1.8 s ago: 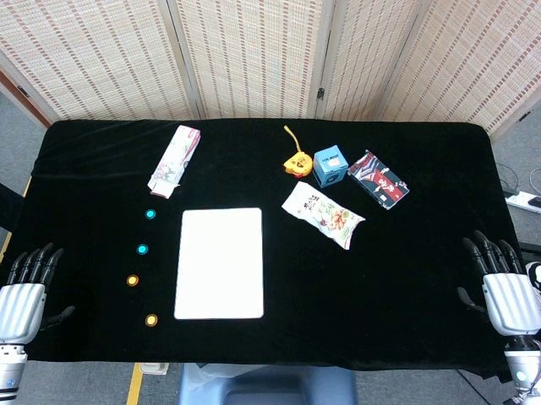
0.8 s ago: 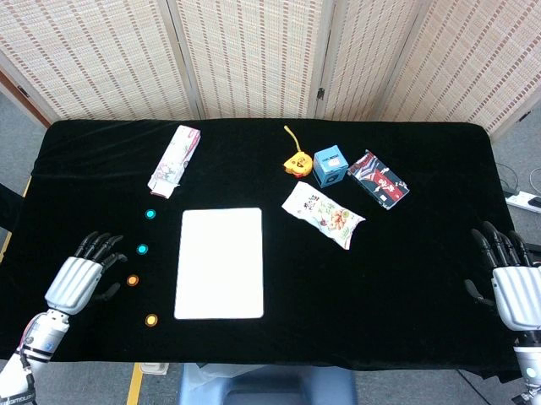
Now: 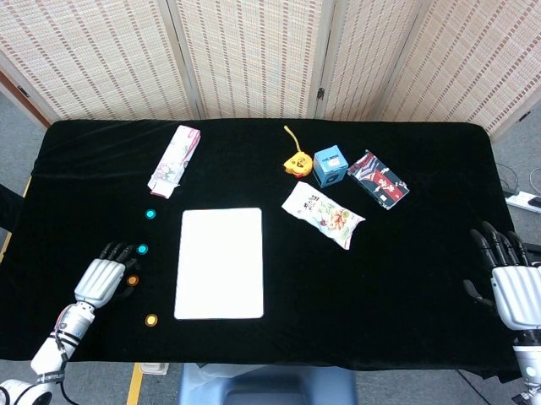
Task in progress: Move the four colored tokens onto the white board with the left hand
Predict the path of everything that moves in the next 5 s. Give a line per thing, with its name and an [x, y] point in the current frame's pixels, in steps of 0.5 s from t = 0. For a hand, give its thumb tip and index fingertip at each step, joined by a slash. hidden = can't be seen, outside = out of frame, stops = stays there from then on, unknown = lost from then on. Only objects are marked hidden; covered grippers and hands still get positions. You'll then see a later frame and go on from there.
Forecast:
orange round token: [133, 280] [133, 280] [133, 280] [143, 275] [173, 264] [194, 270] [197, 276] stops
left robot hand: [133, 289]/[138, 270] [133, 288]/[137, 272] [133, 288]/[136, 274] [143, 282]/[147, 268] [172, 272]/[178, 258] [191, 278]/[200, 264] [187, 287]/[199, 272] [170, 304]/[185, 288] [154, 323]/[168, 307] [148, 329]/[160, 313] [145, 327]/[156, 312]
right robot hand: [465, 281]/[472, 230] [466, 281]/[473, 231] [467, 281]/[475, 231] [467, 281]/[476, 231] [470, 282]/[479, 232] [474, 284]/[484, 234] [473, 283]/[482, 234] [466, 281]/[474, 230] [461, 280]/[468, 230] stops

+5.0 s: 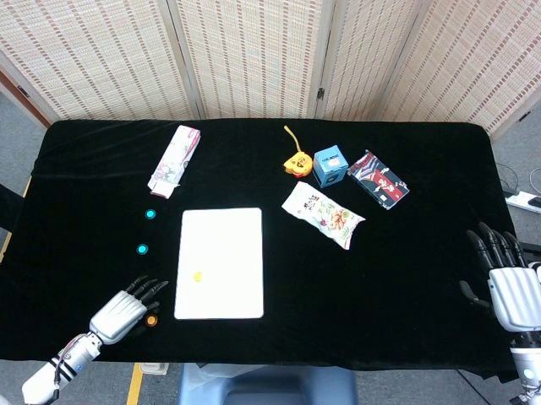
orange round token: [151, 320] [150, 321] [162, 307] [187, 292] [217, 280] stops
left robot hand: [145, 327]/[156, 312] [145, 327]/[153, 314] [156, 311]/[165, 299] [181, 296]/[190, 285] [210, 283]/[220, 273] [214, 278]/[223, 269] [210, 279]/[221, 268] [209, 275]/[225, 259] [186, 261]/[200, 244] [145, 250]/[150, 236] [135, 257]/[140, 243]
right robot hand: [461, 282]/[468, 231] [462, 282]/[470, 231] [464, 282]/[473, 232] [467, 282]/[476, 232] [470, 282]/[479, 232] [471, 283]/[481, 232] [471, 283]/[481, 232] [472, 282]/[483, 231] [471, 281]/[481, 231] [468, 279]/[477, 228] [469, 278]/[479, 227]

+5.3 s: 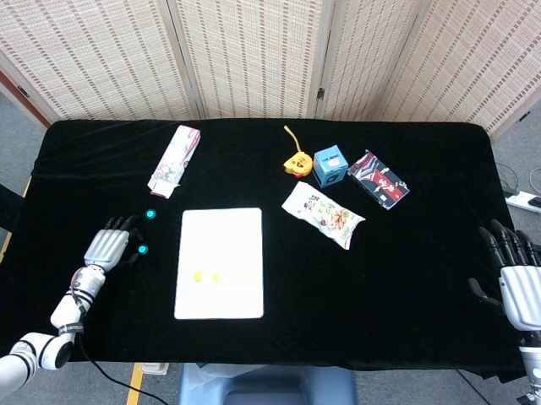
cyan round token: [142, 249] [142, 249] [143, 249] [145, 249] [164, 245] [198, 248] [215, 253] stops
left robot hand: [138, 254]/[142, 242] [139, 256]/[141, 242] [139, 254]/[140, 242] [140, 254]/[142, 242] [159, 250]/[163, 238] [192, 252]/[198, 241] [209, 257]/[216, 246] [211, 255]/[219, 242] [196, 239]/[204, 223] [168, 224]/[172, 209] [150, 221]/[151, 207]

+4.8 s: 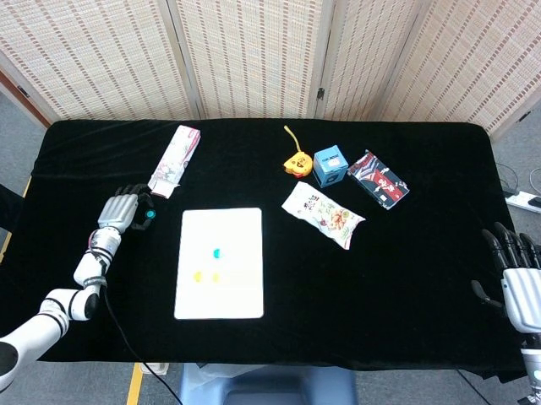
cyan round token: [150, 214] [150, 214] [150, 214] [152, 215] [164, 221] [180, 238] [193, 249] [198, 251] stops
left robot hand: [150, 220]/[152, 207] [150, 221]/[150, 208] [150, 219]/[150, 208] [151, 221]/[152, 209] [162, 227]/[166, 215] [176, 244]/[183, 233] [189, 255]/[197, 243] [195, 256]/[202, 245] [196, 256]/[203, 245] [195, 256]/[204, 245] [183, 241]/[195, 215]

